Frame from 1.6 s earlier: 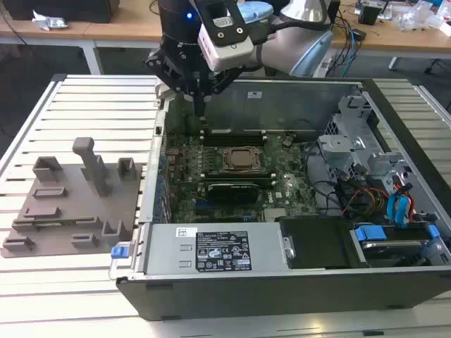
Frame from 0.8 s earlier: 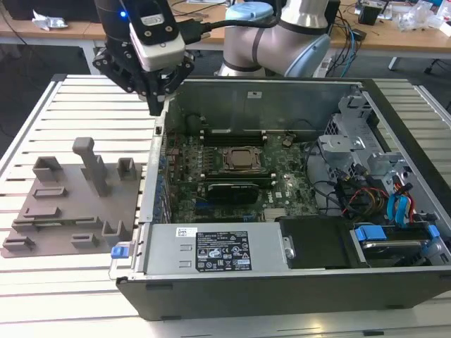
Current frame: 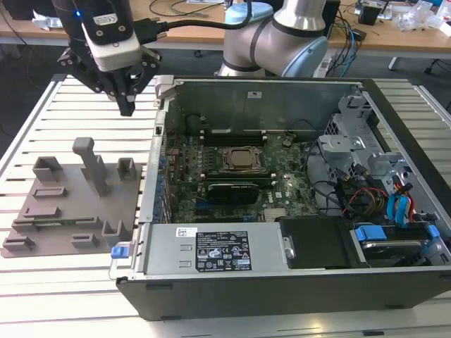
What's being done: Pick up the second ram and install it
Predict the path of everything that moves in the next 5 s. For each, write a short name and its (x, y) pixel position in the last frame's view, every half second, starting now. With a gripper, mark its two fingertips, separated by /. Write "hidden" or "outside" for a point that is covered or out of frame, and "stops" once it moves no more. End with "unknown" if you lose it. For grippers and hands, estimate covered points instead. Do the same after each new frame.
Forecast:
gripper: (131, 113)/(131, 113) (114, 113)/(114, 113) (98, 113)/(98, 113) (87, 113)/(87, 113) (79, 113)/(79, 113) (67, 114)/(67, 114) (59, 117)/(59, 117) (53, 122)/(53, 122) (46, 129)/(46, 129) (40, 135)/(40, 135) (29, 138)/(28, 138)

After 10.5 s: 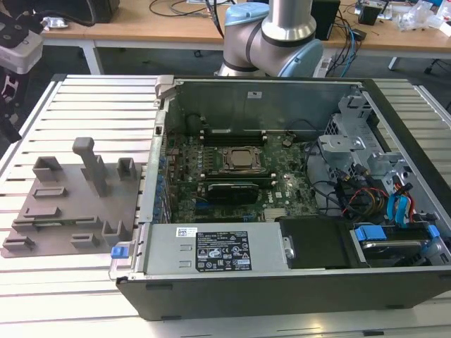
gripper: (19, 138)/(19, 138) (18, 138)/(18, 138) (17, 139)/(17, 139) (17, 139)/(16, 139) (16, 139)/(16, 139) (20, 134)/(12, 144) (18, 135)/(12, 145) (19, 136)/(13, 146) (27, 141)/(22, 151) (31, 147)/(26, 157) (35, 153)/(30, 163)

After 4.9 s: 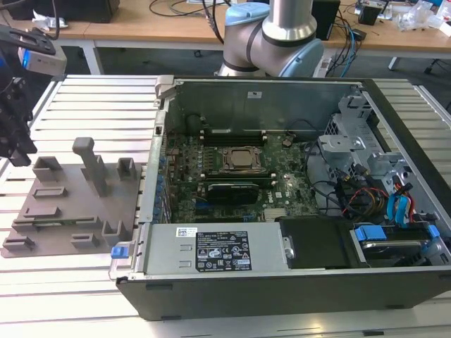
gripper: (34, 152)/(29, 162) (36, 156)/(31, 166) (38, 159)/(33, 169) (39, 161)/(35, 171) (41, 164)/(36, 174) (41, 167)/(37, 177) (42, 170)/(38, 180) (43, 173)/(39, 183) (45, 179)/(41, 189) (48, 179)/(45, 190) (49, 181)/(45, 191)

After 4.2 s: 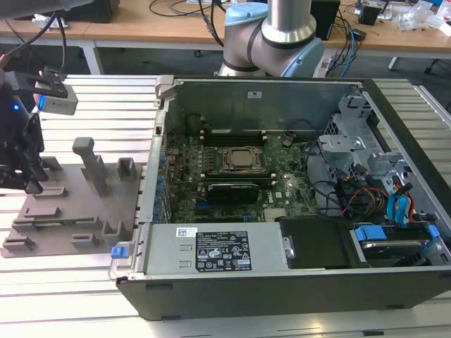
gripper: (45, 179)/(41, 189) (49, 179)/(45, 190) (49, 181)/(45, 191) (51, 185)/(47, 195) (54, 190)/(50, 200) (57, 194)/(53, 203) (60, 198)/(57, 208) (63, 205)/(60, 215) (63, 215)/(60, 225) stops

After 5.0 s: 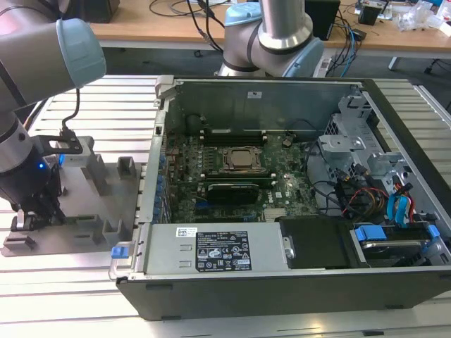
green RAM stick: (56, 222) (54, 220) (53, 218) (52, 216) (51, 214) (48, 211) (46, 207) (43, 203) (39, 199) (36, 194) (33, 190)
gripper: (62, 218)/(61, 222) (62, 219)/(61, 221) (62, 219)/(61, 221) (59, 216)/(59, 217) (56, 212)/(56, 214) (54, 209)/(54, 210) (52, 206)/(51, 207) (48, 201)/(47, 202) (44, 196)/(44, 197) (42, 192)/(41, 194) (39, 189)/(38, 190)

